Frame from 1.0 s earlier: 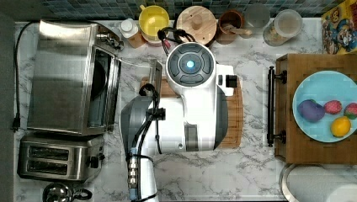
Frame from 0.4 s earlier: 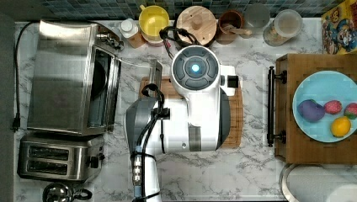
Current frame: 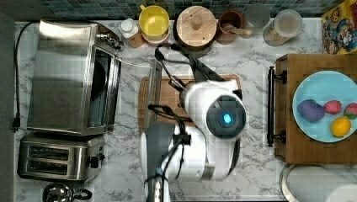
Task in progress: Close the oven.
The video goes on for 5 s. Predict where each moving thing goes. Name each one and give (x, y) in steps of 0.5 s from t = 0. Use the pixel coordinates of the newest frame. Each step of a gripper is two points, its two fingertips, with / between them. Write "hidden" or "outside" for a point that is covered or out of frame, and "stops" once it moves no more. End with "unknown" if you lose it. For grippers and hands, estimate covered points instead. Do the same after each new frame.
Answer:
gripper: (190, 92)/(185, 88) (201, 108)/(196, 106) (194, 106)/(190, 105) (178, 103)/(175, 102) (175, 102)/(172, 101) (171, 109)/(168, 108) (163, 108)/(160, 108) (165, 102)/(162, 101) (165, 98)/(162, 97) (160, 99)/(157, 98) (159, 99)/(155, 99)

